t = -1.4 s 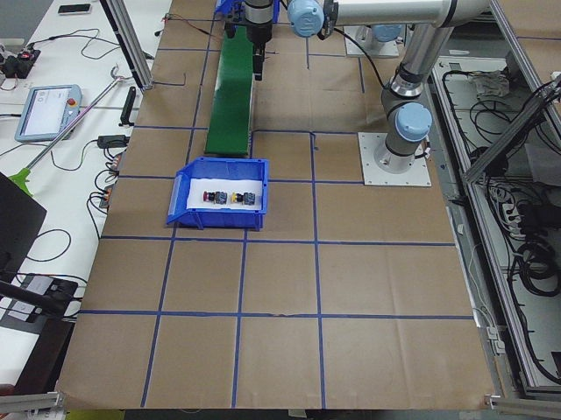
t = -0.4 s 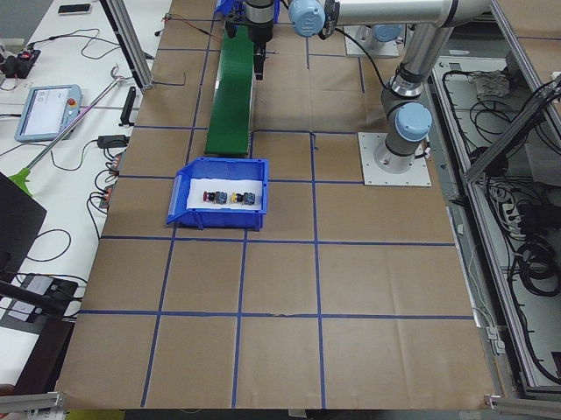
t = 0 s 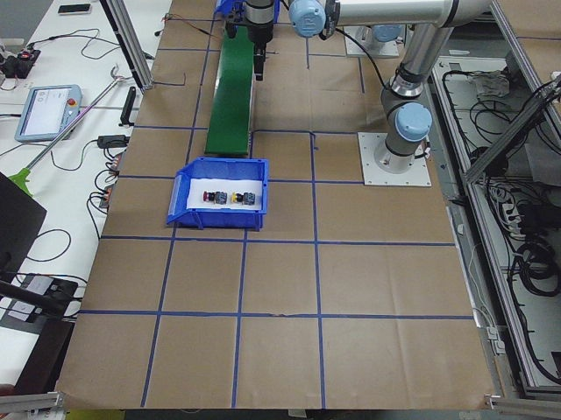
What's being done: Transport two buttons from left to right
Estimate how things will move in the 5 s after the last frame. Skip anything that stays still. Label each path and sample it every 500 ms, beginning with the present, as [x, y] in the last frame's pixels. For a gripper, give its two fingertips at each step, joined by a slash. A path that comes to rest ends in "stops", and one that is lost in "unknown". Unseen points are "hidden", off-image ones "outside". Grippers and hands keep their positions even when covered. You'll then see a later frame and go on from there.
yellow push button: [243, 199] [243, 199] [243, 199] [243, 199] [243, 199] [243, 199] [243, 199] [242, 199] [241, 198] [238, 186] [236, 162]
robot's left gripper: [260, 80]/[262, 62] [255, 102]/[255, 82] [249, 142]/[249, 120] [239, 170]/[242, 147] [238, 192]/[241, 169] [244, 201]/[247, 179] [246, 206]/[248, 184] [245, 208]/[246, 188] [243, 204]/[243, 194] [242, 195]/[243, 185] [245, 177]/[246, 167]

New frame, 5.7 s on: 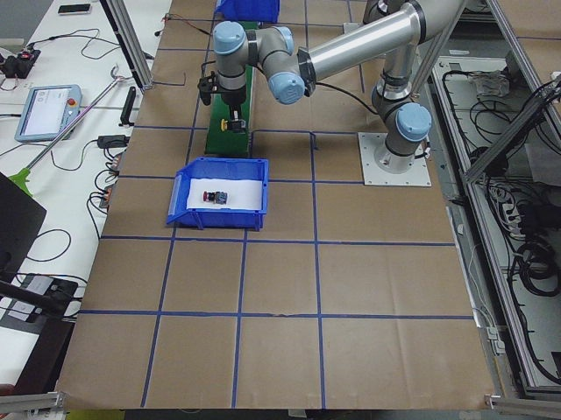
yellow push button: [233, 125] [233, 113] [232, 115] [231, 118] [231, 113] [232, 109] [232, 104] hidden hidden hidden hidden
robot's left gripper: [238, 130]/[237, 121] [239, 115]/[237, 108] [234, 120]/[232, 113] [234, 121]/[231, 110] [232, 110]/[228, 93] [235, 100]/[232, 82] [226, 118]/[226, 98] [224, 156]/[226, 134] [222, 181]/[225, 158] [216, 196]/[218, 174] [215, 205]/[218, 183]

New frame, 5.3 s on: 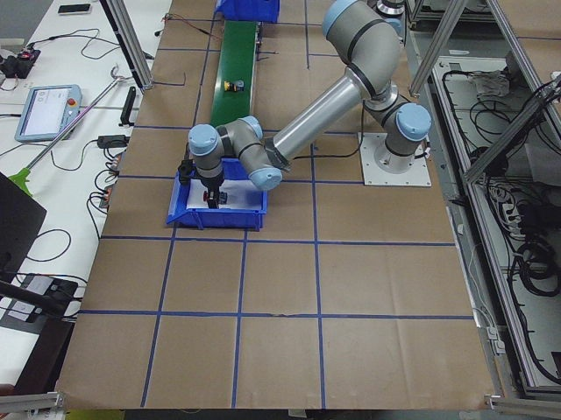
yellow push button: [234, 86] [234, 82] [235, 78] [235, 75] hidden hidden [237, 64] hidden hidden hidden hidden
red push button: [215, 198] [216, 190] [217, 182] [218, 173] [220, 158] [222, 142] [223, 118] [223, 117] [225, 119] [227, 120] [230, 122]
robot's left gripper: [217, 207]/[219, 185] [217, 203]/[218, 191] [214, 198]/[215, 189] [222, 177]/[223, 168] [227, 166]/[228, 156] [225, 150]/[225, 140] [226, 123]/[225, 115] [228, 120]/[226, 112] [230, 126]/[229, 119] [233, 129]/[232, 121] [232, 123]/[228, 106]
robot's right gripper: [267, 1]/outside [267, 2]/outside [267, 2]/outside [267, 2]/outside [266, 3]/outside [266, 4]/outside [263, 8]/outside [252, 11]/[255, 1] [250, 16]/[253, 6] [245, 18]/[247, 8] [242, 20]/[245, 10]

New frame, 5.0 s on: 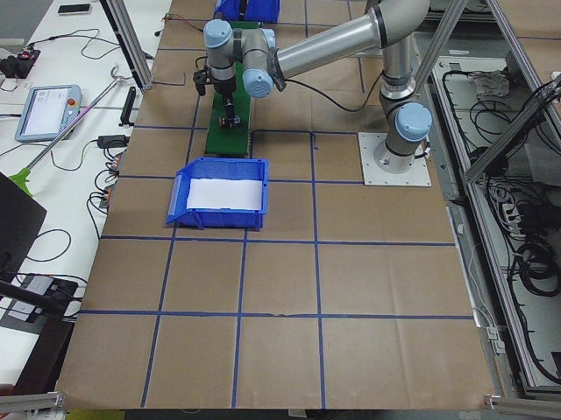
yellow push button: hidden hidden [239, 45] [239, 43] [239, 41] [240, 30] [240, 14] hidden hidden hidden hidden
red push button: [230, 122] [230, 118] [230, 114] [231, 110] [231, 106] [232, 102] [232, 98] [233, 94] [233, 91] [234, 87] [234, 83]
robot's left gripper: [232, 122]/[228, 105] [246, 96]/[243, 79] [262, 79]/[261, 61] stops
robot's right gripper: [242, 21]/[245, 11] [234, 21]/[237, 11] [233, 29]/[236, 19] [238, 42]/[241, 31] [243, 47]/[245, 37] [243, 44]/[244, 39] [234, 21]/[235, 16] outside outside outside [265, 1]/outside

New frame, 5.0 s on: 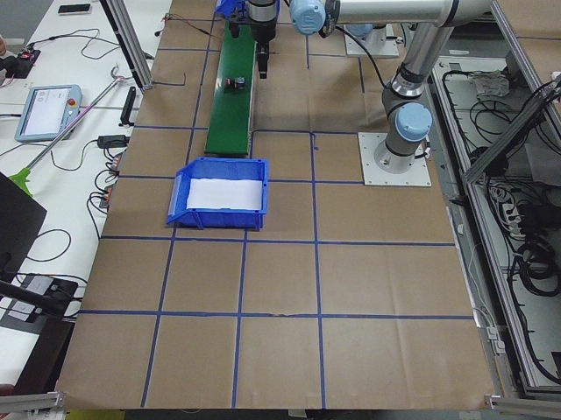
red push button: [234, 83] [235, 79] [235, 76] [236, 72] [236, 68] [236, 65] [237, 61] [237, 57] [237, 54] [238, 50] [238, 47]
robot's right gripper: [265, 1]/outside [267, 7]/[265, 3] [266, 1]/outside outside outside outside [242, 5]/outside [239, 15]/[243, 5] [237, 22]/[241, 12] [237, 28]/[241, 18] [238, 32]/[242, 22]

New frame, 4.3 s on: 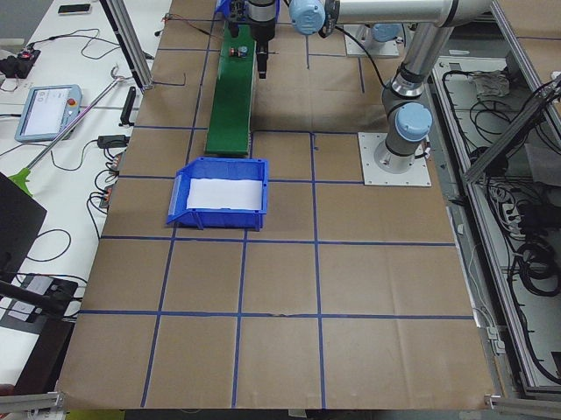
red push button: [238, 52] [238, 48] [238, 45] [238, 42] [238, 40] [238, 34] hidden hidden hidden hidden hidden
robot's right gripper: [237, 27]/[241, 16] [238, 31]/[242, 20] [241, 36]/[245, 25] [241, 44]/[245, 33] [239, 49]/[242, 38] [244, 44]/[245, 39] [246, 21]/[247, 16] outside outside outside [247, 3]/outside

